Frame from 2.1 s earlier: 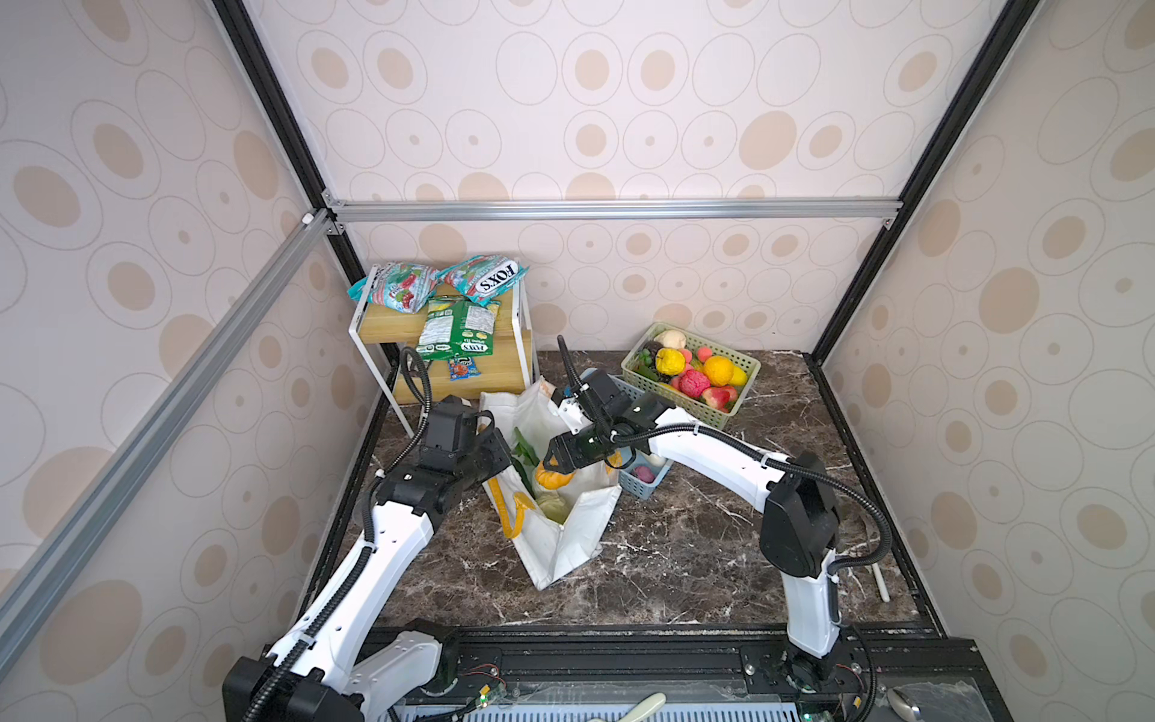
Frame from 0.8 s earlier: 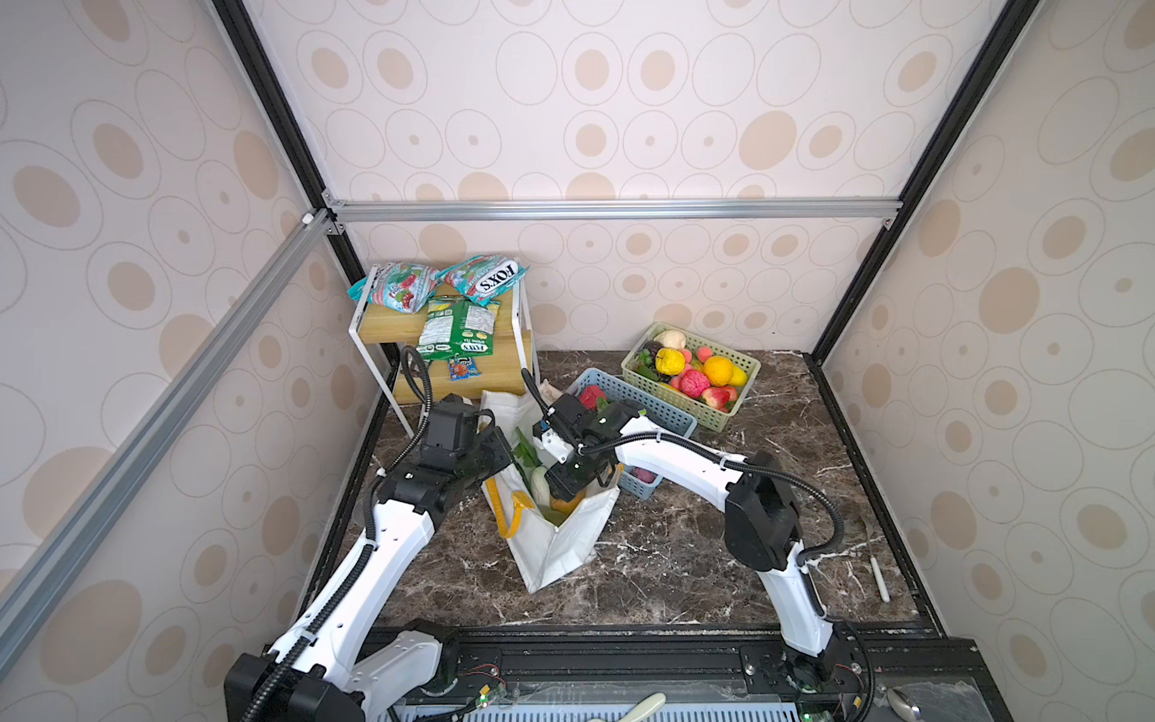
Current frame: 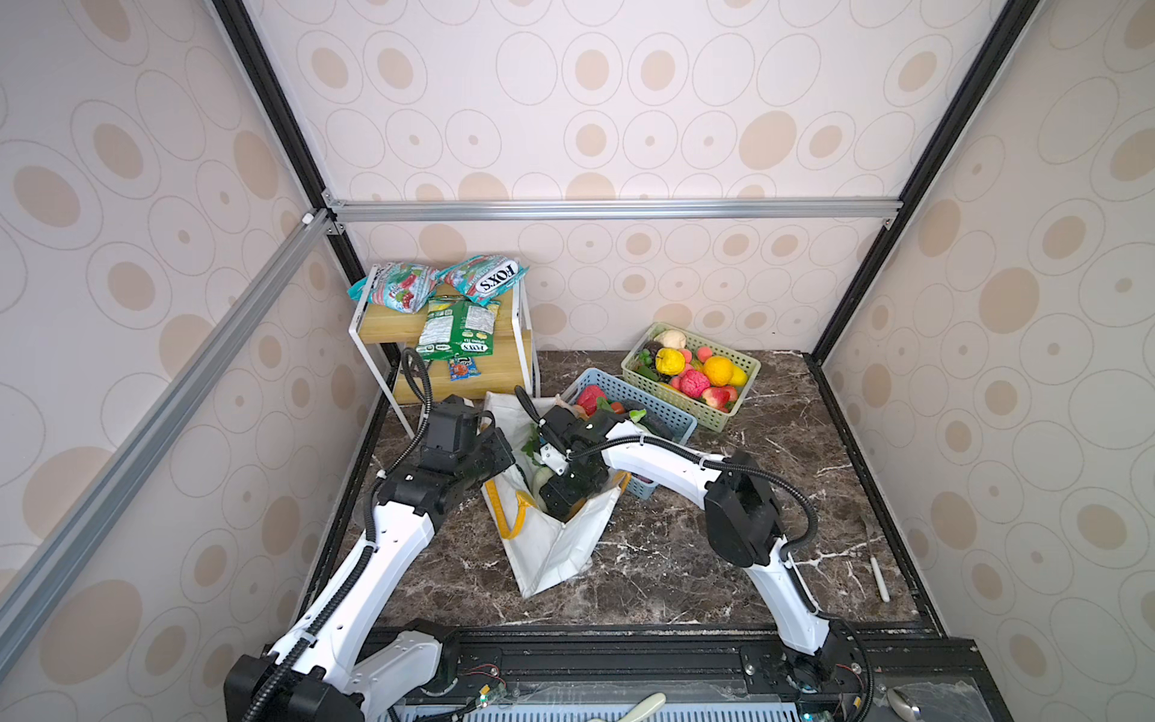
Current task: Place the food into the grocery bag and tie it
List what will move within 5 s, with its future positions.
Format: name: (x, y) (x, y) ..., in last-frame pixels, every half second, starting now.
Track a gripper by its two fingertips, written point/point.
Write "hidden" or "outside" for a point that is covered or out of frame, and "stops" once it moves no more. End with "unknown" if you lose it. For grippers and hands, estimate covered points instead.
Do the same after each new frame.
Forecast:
robot's right gripper: (552, 513)/(581, 490) (540, 490)/(572, 470) (539, 454)/(573, 439) (549, 424)/(583, 416) (624, 384)/(660, 388) (677, 381)/(714, 389) (690, 381)/(722, 387) (704, 385)/(733, 391) (702, 389)/(732, 396) (701, 399)/(723, 404) (703, 398)/(723, 402)

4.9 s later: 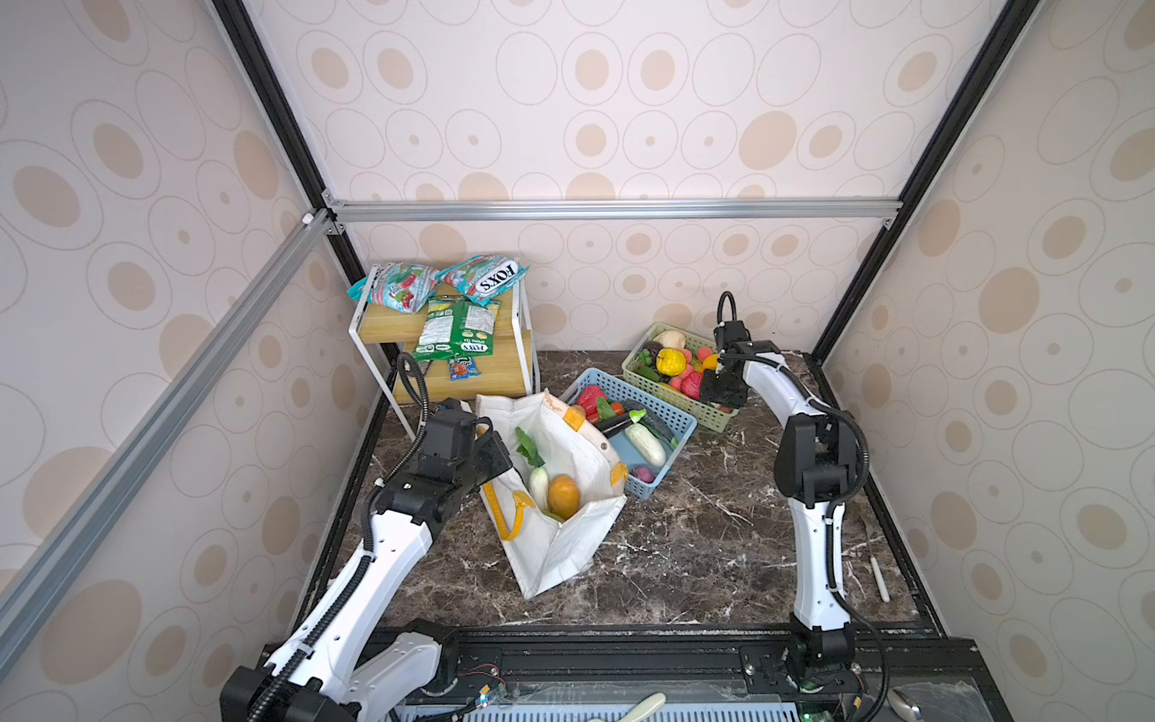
red and yellow apple: hidden hidden (705, 367) (655, 377) (598, 401) (561, 430) (550, 448) (548, 461) stops
robot's right gripper: (703, 399)/(723, 404) (705, 387)/(725, 392) (698, 367)/(717, 373) (639, 378)/(658, 381) (575, 408)/(593, 407) (552, 432)/(570, 429) (542, 455)/(559, 449) (539, 470)/(556, 463) (540, 477)/(557, 469) (542, 482)/(563, 472) (541, 485)/(570, 471)

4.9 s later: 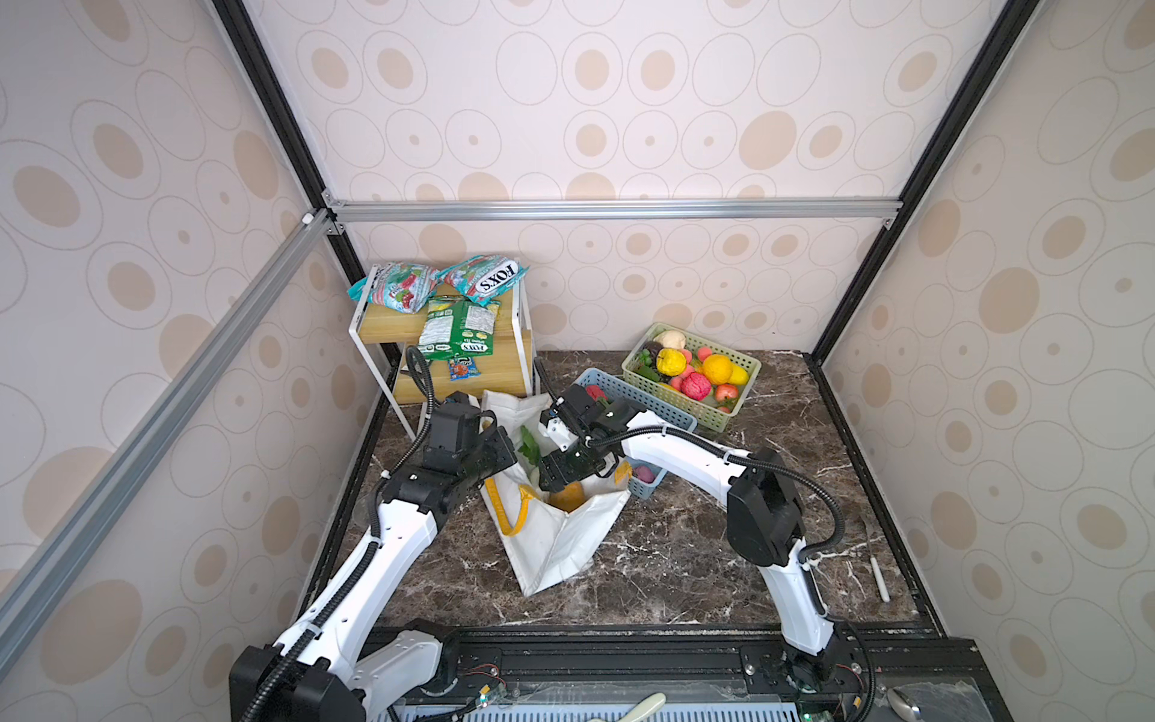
red and yellow apple: (549, 471) (545, 461) (545, 460) (544, 461) (541, 461) (538, 462) (530, 463) (527, 458) stops
robot's left gripper: (512, 442)/(512, 442) (511, 443)/(511, 443) (510, 443)/(511, 443) (511, 443)/(511, 443) (510, 444)/(510, 444) (506, 443)/(506, 443) (491, 448)/(491, 448) stops
robot's right gripper: (542, 487)/(571, 474) (539, 458)/(571, 445) (567, 424)/(597, 416) (581, 425)/(609, 417) (597, 439)/(608, 435) (588, 444)/(590, 443) (563, 454)/(565, 453) (548, 452)/(551, 451) (585, 409)/(605, 406) (690, 391)/(713, 392) (690, 406)/(713, 402)

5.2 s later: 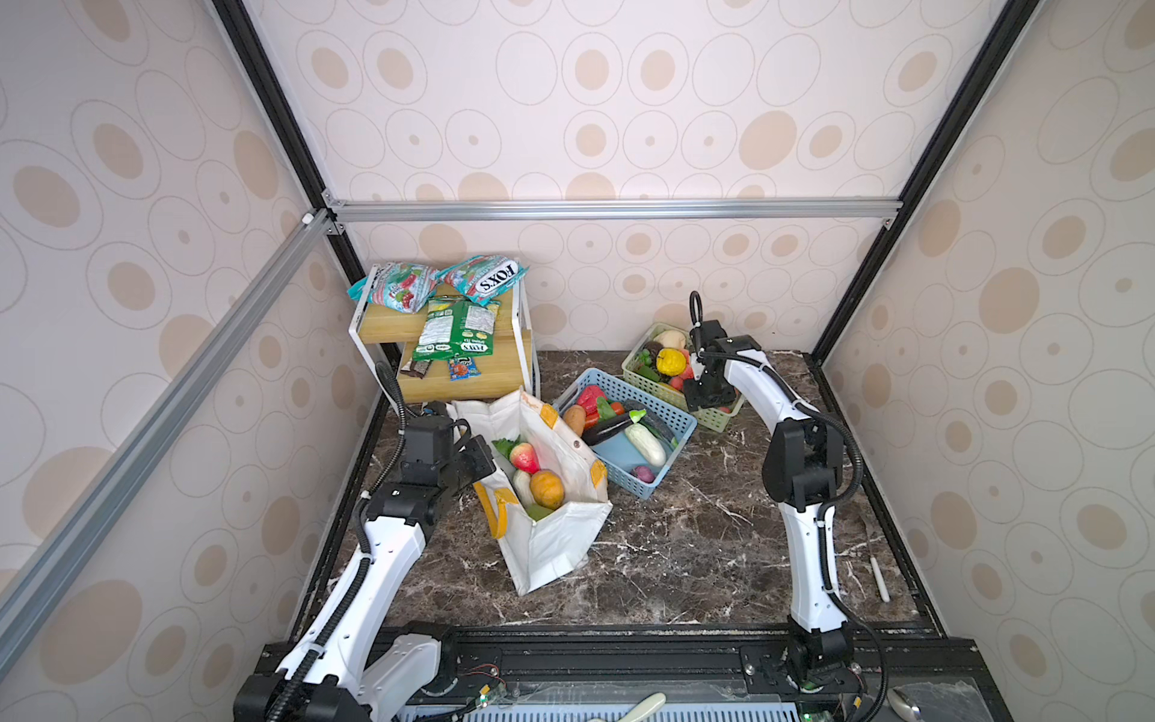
green fruit basket: (689, 375) (700, 379) (733, 400) (739, 412) (740, 417) stops
robot's right gripper: (691, 408)/(713, 405) (699, 413)/(709, 411) (705, 442)/(713, 442) (700, 458)/(708, 458) (701, 413)/(714, 415) (705, 412)/(717, 414) (699, 415)/(714, 418) (694, 424)/(711, 427) (697, 424)/(708, 426) (701, 421)/(711, 423) (704, 412)/(716, 414)

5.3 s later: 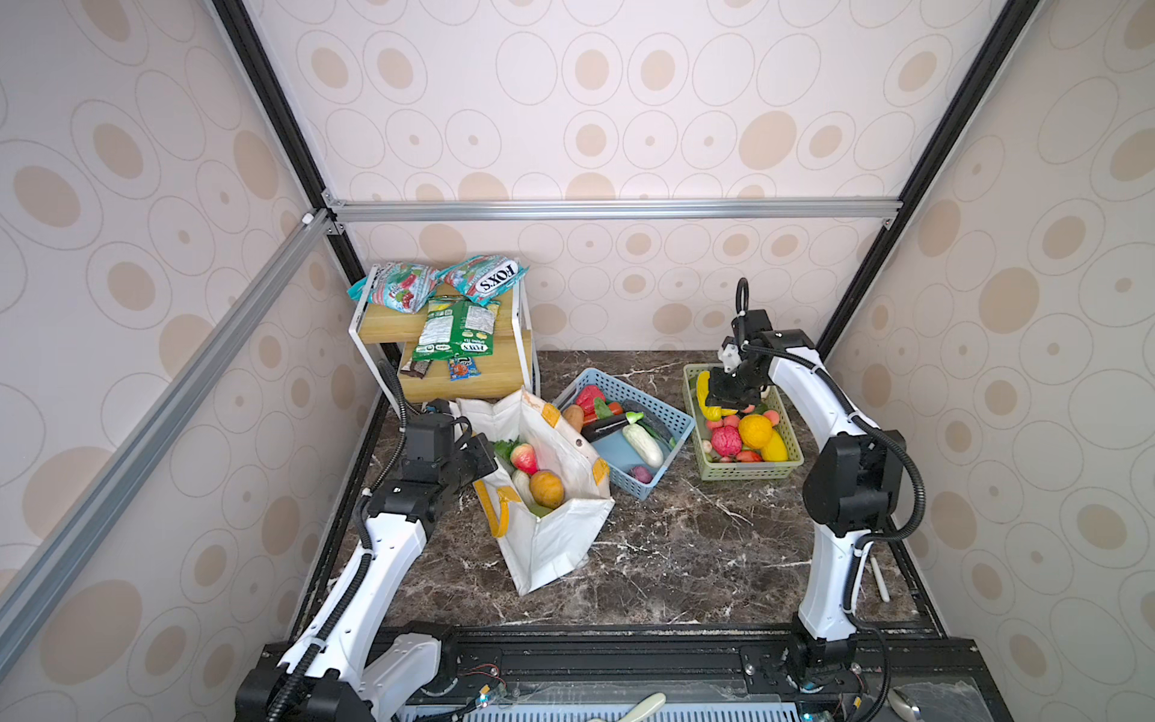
long yellow fruit: (707, 395) (706, 385) (687, 374) (644, 381) (603, 399) (568, 419) (545, 443) (532, 464) (529, 478) stops
robot's right gripper: (707, 404)/(718, 406) (706, 394)/(718, 397) (687, 384)/(698, 386) (644, 392)/(656, 393) (605, 411)/(616, 411) (571, 431)/(582, 430) (547, 454)/(558, 452) (537, 474)/(548, 471) (534, 489)/(544, 486) (535, 495)/(545, 492) (533, 501)/(554, 494)

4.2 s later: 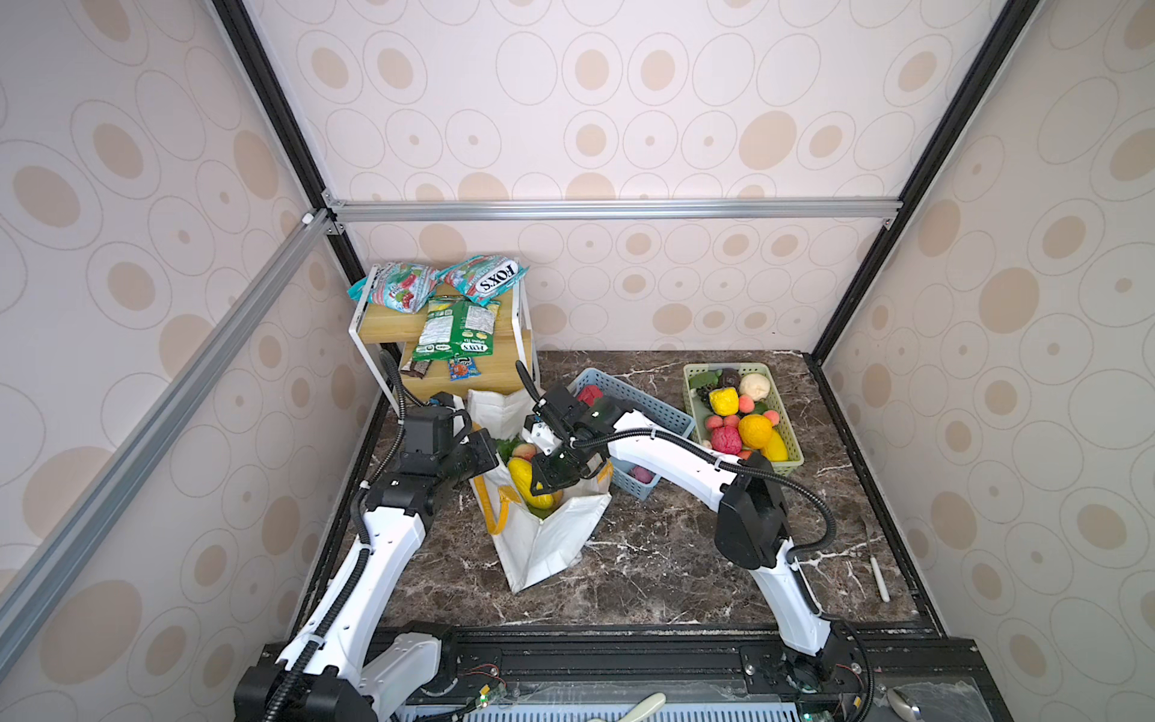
robot's right gripper: (533, 493)/(543, 490) (534, 496)/(547, 492) (534, 503)/(559, 494) (542, 478)/(570, 468) (577, 425)/(606, 418) (644, 399)/(676, 396) (690, 402)/(722, 400) (701, 412)/(727, 409) stops

